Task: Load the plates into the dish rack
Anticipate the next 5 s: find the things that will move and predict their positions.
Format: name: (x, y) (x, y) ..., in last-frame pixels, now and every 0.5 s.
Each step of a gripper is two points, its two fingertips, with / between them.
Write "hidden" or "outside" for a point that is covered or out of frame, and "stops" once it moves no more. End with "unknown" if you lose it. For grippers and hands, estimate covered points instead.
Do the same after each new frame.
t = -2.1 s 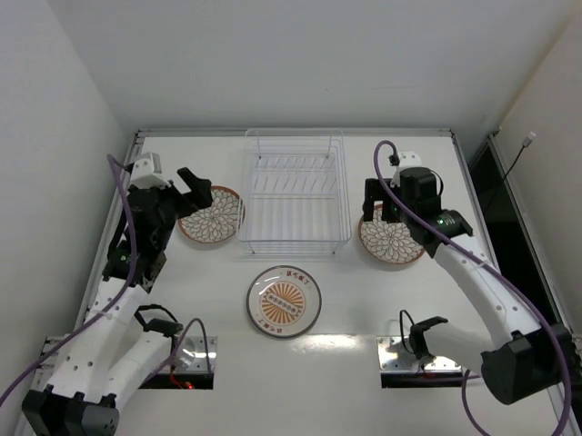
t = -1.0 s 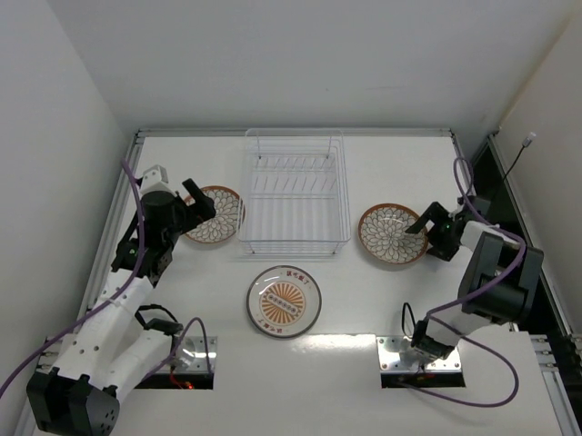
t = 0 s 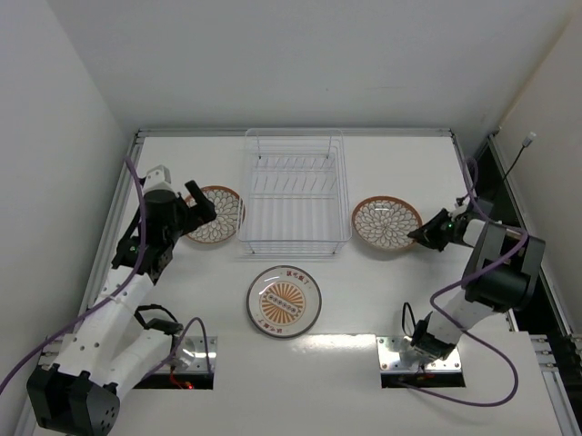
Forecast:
floral plate with brown rim: (387, 223) (430, 174) (359, 138) (341, 142) (341, 149) (335, 150) (328, 150) (326, 154) (324, 159) (323, 164) (320, 165)
robot's left gripper: (183, 216)/(212, 203) (177, 192)/(209, 181) (179, 205)/(212, 200) (172, 204)/(206, 198) stops
robot's right gripper: (411, 235)/(411, 235) (459, 185)/(459, 185) (392, 138)/(393, 138) (363, 143)/(363, 143) (366, 132)/(367, 132) (351, 137)/(352, 137) (336, 142)/(336, 142) (331, 148)/(332, 148) (324, 163)/(335, 160) (325, 157)/(343, 153) (326, 142)/(342, 141)

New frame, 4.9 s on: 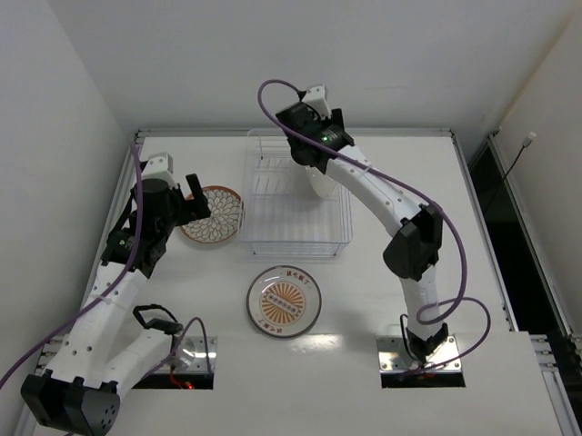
robot's right gripper: (327, 140)/(344, 138) (309, 141)/(325, 137) (304, 149)/(318, 145) (324, 153)/(332, 151) (327, 152)/(337, 151) (321, 153)/(348, 151) (310, 136)/(341, 135) (290, 179)/(316, 172) (315, 247)/(334, 242) (326, 284)/(340, 284) (325, 299)/(336, 302)

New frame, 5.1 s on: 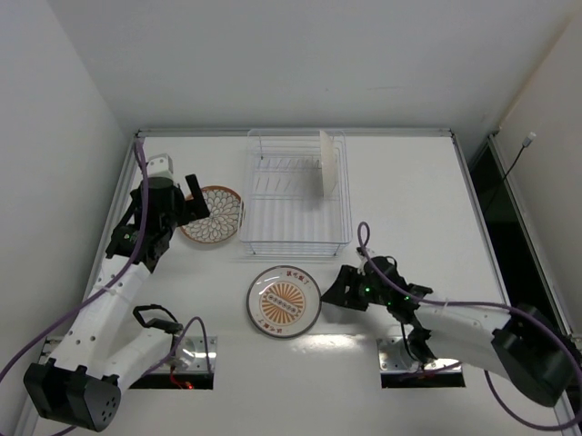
plate with orange sunburst: (284, 302) (284, 302) (286, 296) (305, 220) (305, 164) (306, 148) (307, 143) (303, 142) stops
robot's right gripper: (322, 300)/(333, 303) (312, 303)/(313, 303) (315, 299)/(315, 299) (336, 234)/(336, 234) (331, 163)/(331, 163) (317, 149)/(317, 149) (313, 147)/(313, 147) (306, 141)/(306, 141) (300, 148)/(300, 148) (304, 149)/(304, 149) (300, 145)/(300, 145)

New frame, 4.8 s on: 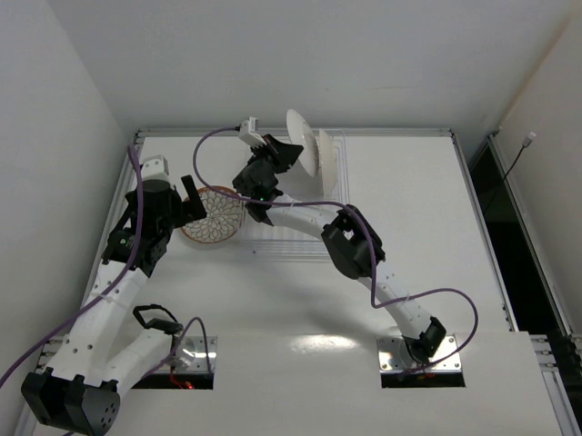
plate with orange sunburst: (303, 143) (301, 147) (299, 154) (302, 164) stops
robot's right gripper: (301, 146)/(301, 146) (300, 150)/(300, 150) (299, 159)/(299, 159) (299, 164)/(301, 163) (292, 166)/(309, 160) (289, 155)/(308, 149) (292, 138)/(312, 131) (311, 106)/(340, 102) (276, 77)/(307, 65) (279, 116)/(279, 116) (263, 161)/(263, 161)

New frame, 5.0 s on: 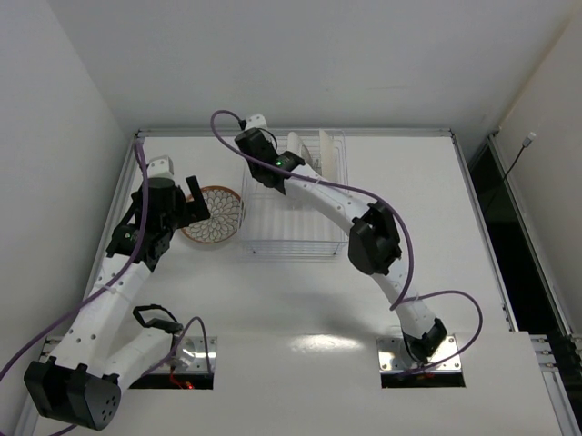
plate with orange sunburst: (300, 164) (300, 164) (306, 164) (311, 163) stops
floral plate with brown rim: (211, 214) (211, 214) (211, 214) (211, 214) (211, 214) (211, 214) (211, 214) (211, 214) (212, 213) (213, 207) (181, 163)
robot's left gripper: (170, 212)/(203, 203) (170, 212)/(204, 203) (171, 212)/(204, 203) (170, 212)/(204, 203) (170, 212)/(204, 203) (167, 216)/(199, 204) (182, 255)/(204, 233) (194, 246)/(207, 226) (203, 233)/(207, 226) (196, 227)/(197, 226) (161, 186)/(161, 185)
robot's right gripper: (263, 161)/(263, 161) (281, 153)/(281, 153) (297, 157)/(297, 157) (312, 148)/(312, 148) (308, 152)/(313, 151) (253, 190)/(267, 184) (263, 199)/(285, 186) (277, 206)/(302, 189) (322, 191)/(353, 179) (335, 191)/(367, 182) (296, 203)/(324, 193)

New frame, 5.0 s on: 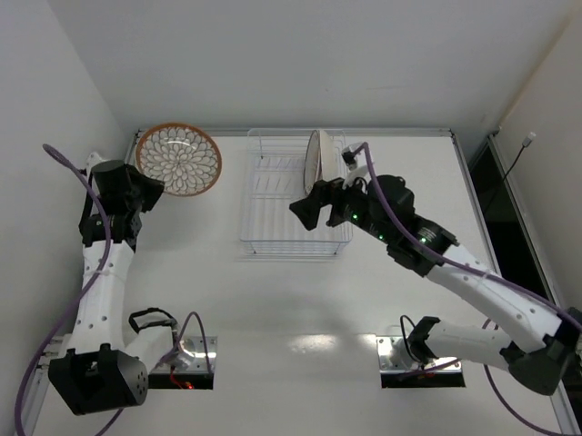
floral plate with brown rim: (178, 160) (217, 174) (228, 184) (228, 186) (240, 192) (265, 188) (299, 144) (299, 157) (309, 144) (301, 145) (299, 145)
robot's left gripper: (162, 182)/(162, 182) (197, 193)/(197, 193) (201, 198)/(201, 198) (201, 198)/(201, 198) (206, 199)/(208, 198) (188, 194)/(209, 182) (159, 202)/(187, 188) (147, 221)/(175, 204) stops
robot's right gripper: (292, 204)/(320, 194) (268, 193)/(290, 188) (263, 178)/(271, 179) (260, 175)/(265, 176) (260, 177)/(261, 177) (301, 177)/(301, 177) (329, 132)/(330, 132) (323, 144)/(324, 144) (320, 135)/(320, 134) (308, 137)/(308, 137) (304, 139)/(304, 139)

